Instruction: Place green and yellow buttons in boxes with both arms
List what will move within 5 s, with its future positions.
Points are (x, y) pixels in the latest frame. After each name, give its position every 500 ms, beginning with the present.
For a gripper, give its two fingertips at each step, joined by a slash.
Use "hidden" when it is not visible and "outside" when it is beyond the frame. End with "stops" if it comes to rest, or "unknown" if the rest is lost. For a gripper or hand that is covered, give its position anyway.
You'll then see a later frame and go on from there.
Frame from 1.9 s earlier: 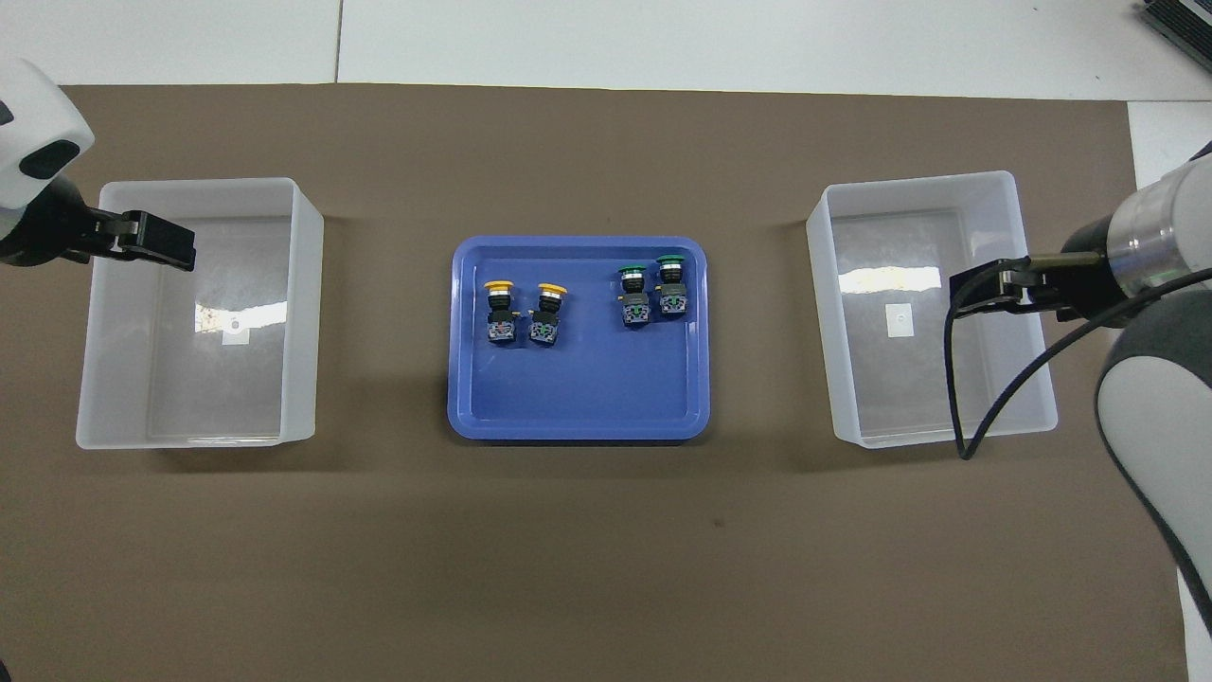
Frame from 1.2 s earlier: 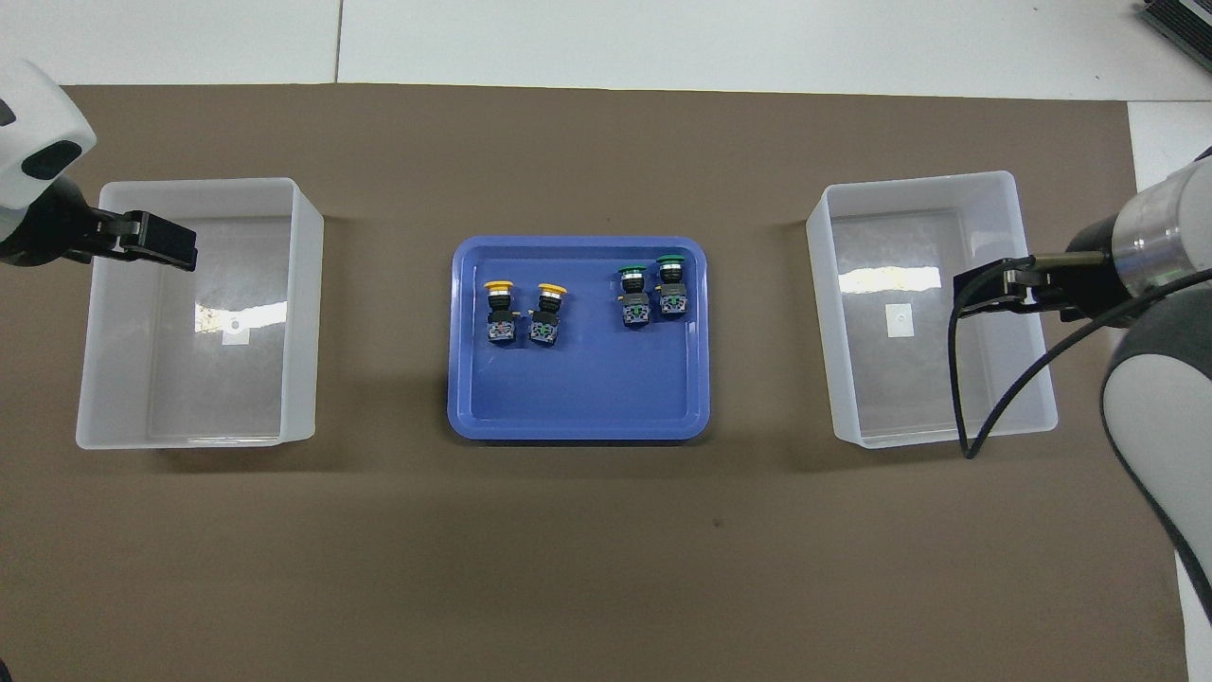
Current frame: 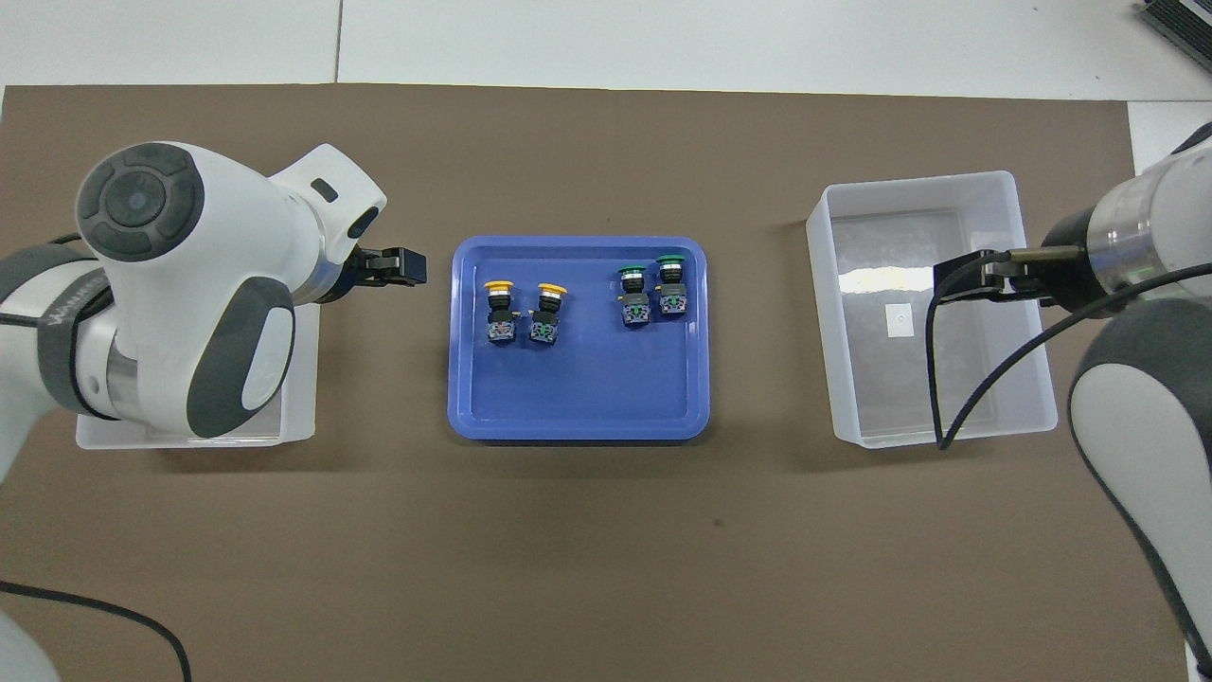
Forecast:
yellow push button: (500, 313) (500, 313) (500, 313) (500, 313) (500, 313) (499, 313) (498, 310) (492, 298) (448, 273) (308, 246) (180, 245)
robot's left gripper: (407, 273)/(328, 276) (464, 286)/(391, 292) (512, 292)/(446, 299) (521, 289)/(463, 299) (522, 286)/(474, 295) (516, 286)/(483, 292) (513, 286)/(486, 291) (510, 275)/(483, 280) (473, 242)/(443, 249) (329, 206)/(297, 213) (190, 216)/(157, 220)
robot's right gripper: (1041, 293)/(943, 292) (960, 266)/(870, 262) (825, 261)/(746, 259) (756, 249)/(684, 247) (699, 280)/(642, 280) (695, 282)/(645, 287) stops

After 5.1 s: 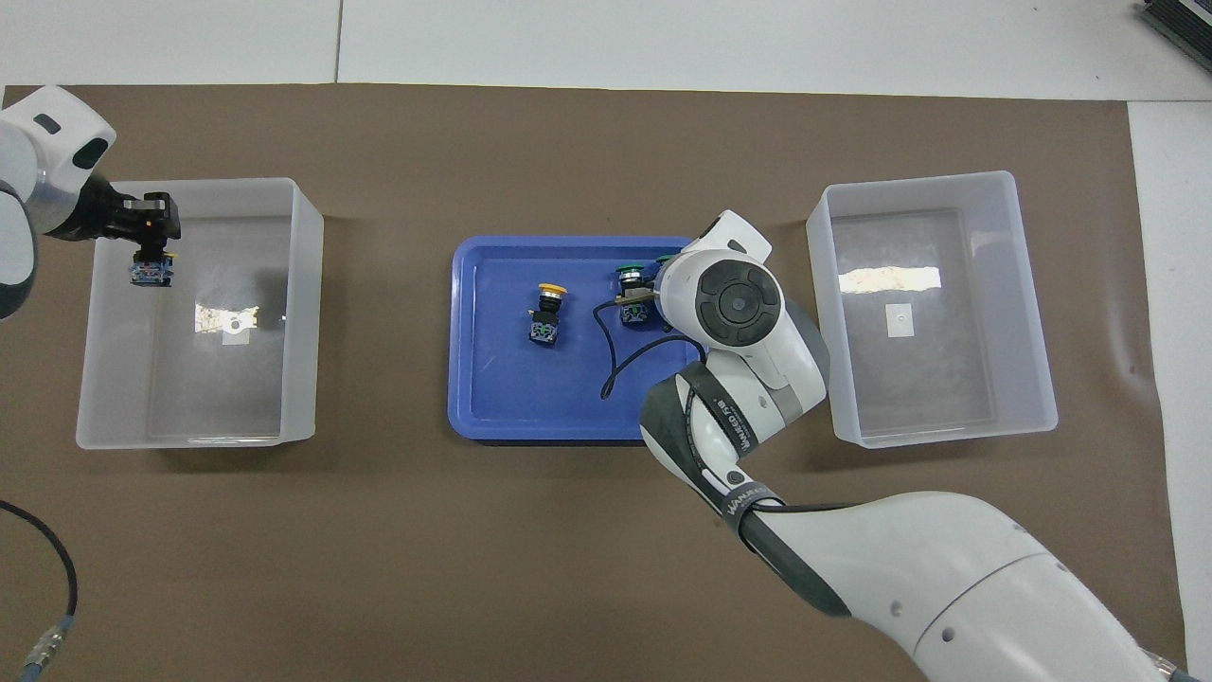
yellow push button: (151, 252) (174, 293) (189, 302) (197, 299) (197, 299) (197, 299) hidden (197, 299) stops
yellow push button: (547, 314) (547, 314) (547, 314) (547, 314) (547, 314) (547, 314) (547, 314) (547, 314) (547, 314) (547, 314) (526, 299)
green push button: (670, 286) (687, 258) (846, 213) (895, 238) (887, 248) (864, 250) (860, 243) (860, 243) hidden (860, 243) (860, 243)
robot's left gripper: (171, 226)/(138, 230) (189, 269)/(159, 272) (201, 281)/(171, 284) (208, 274)/(164, 278) (200, 229)/(154, 230) (358, 224)/(312, 227) (474, 246)/(428, 246) (549, 283)/(490, 277) (567, 301)/(503, 293) (569, 310)/(515, 302) (550, 304)/(522, 300)
robot's right gripper: (685, 281)/(649, 284) (702, 253)/(674, 253) (868, 203)/(836, 201) (917, 237)/(887, 241) (899, 240)/(871, 247) (879, 243)/(852, 251) (912, 222)/(864, 235) (871, 213)/(821, 224) (746, 216)/(689, 221) (706, 232)/(649, 239) (703, 249)/(638, 257)

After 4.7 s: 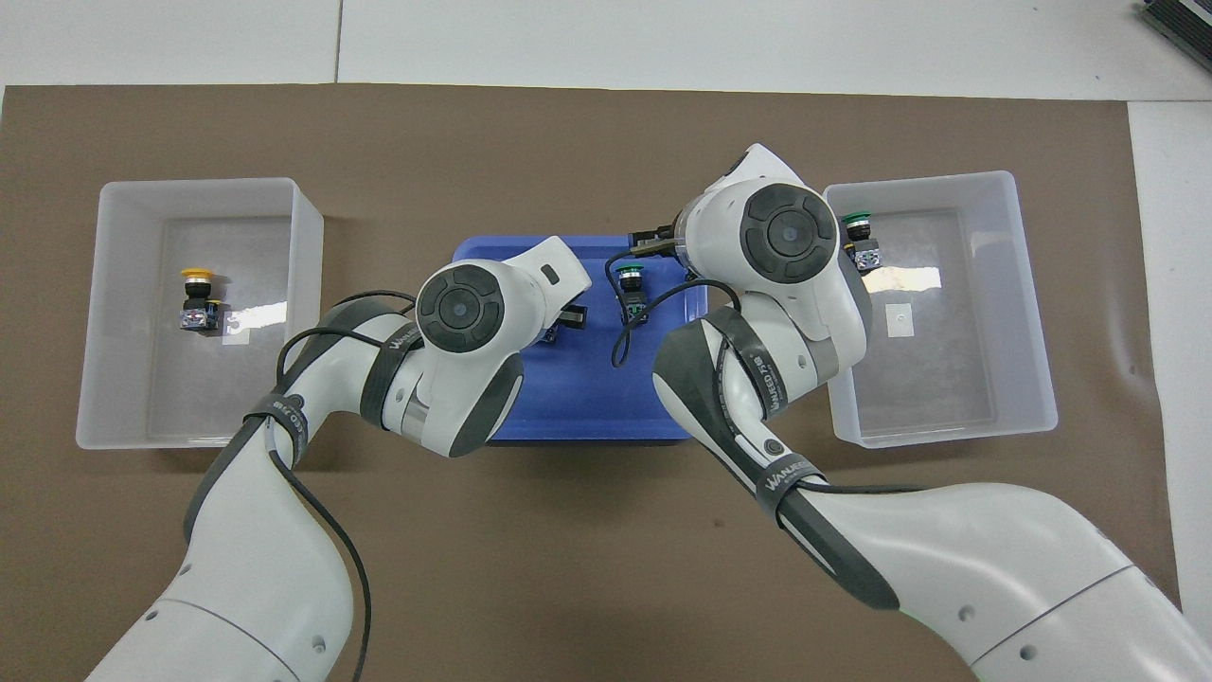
yellow push button: (547, 314) (513, 289) (453, 258) (322, 222) (227, 229) (229, 259) (247, 269) stops
green push button: (633, 296) (633, 296) (633, 296) (632, 296) (643, 285) (708, 242) (860, 226) (915, 242) (923, 243) (918, 241) (909, 241)
robot's left gripper: (563, 308)/(520, 302) (539, 296)/(511, 293) (477, 241)/(447, 241) (333, 207)/(301, 210) (223, 210)/(190, 212) (240, 248)/(210, 249) (258, 260)/(224, 261) (247, 232)/(186, 232) (202, 229)/(134, 229) (138, 251)/(48, 244) (158, 292)/(59, 284)
robot's right gripper: (707, 235)/(650, 242) (691, 260)/(626, 270) (669, 277)/(605, 288) (658, 307)/(596, 320) (643, 307)/(616, 313) (723, 255)/(691, 258) (868, 247)/(835, 247) (943, 265)/(913, 271) (936, 258)/(907, 263) (932, 252)/(904, 258) (951, 229)/(901, 243)

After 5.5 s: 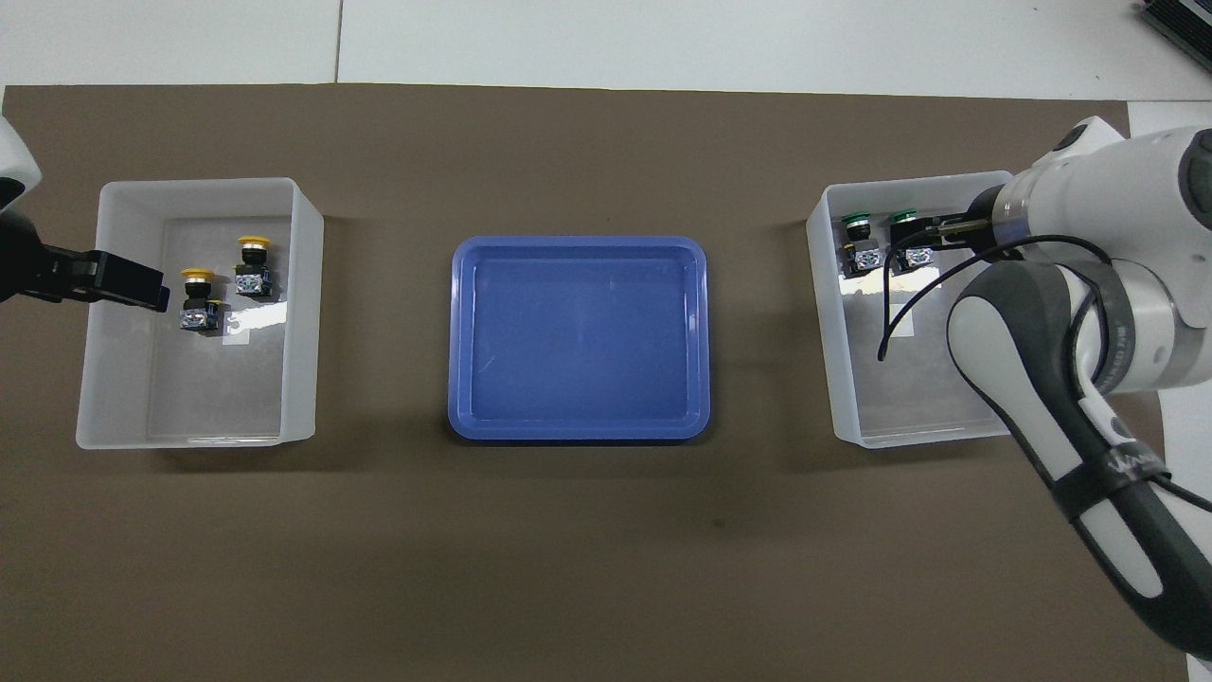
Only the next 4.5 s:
robot's right gripper: (974, 235)/(899, 240) (961, 274)/(874, 271) (1012, 305)/(917, 301) (1037, 312)/(941, 311) (1037, 312)/(942, 311) (1037, 312)/(942, 311) (1037, 312)/(942, 311) (1037, 312)/(942, 311) (1058, 298)/(962, 294) (1084, 306)/(980, 303)

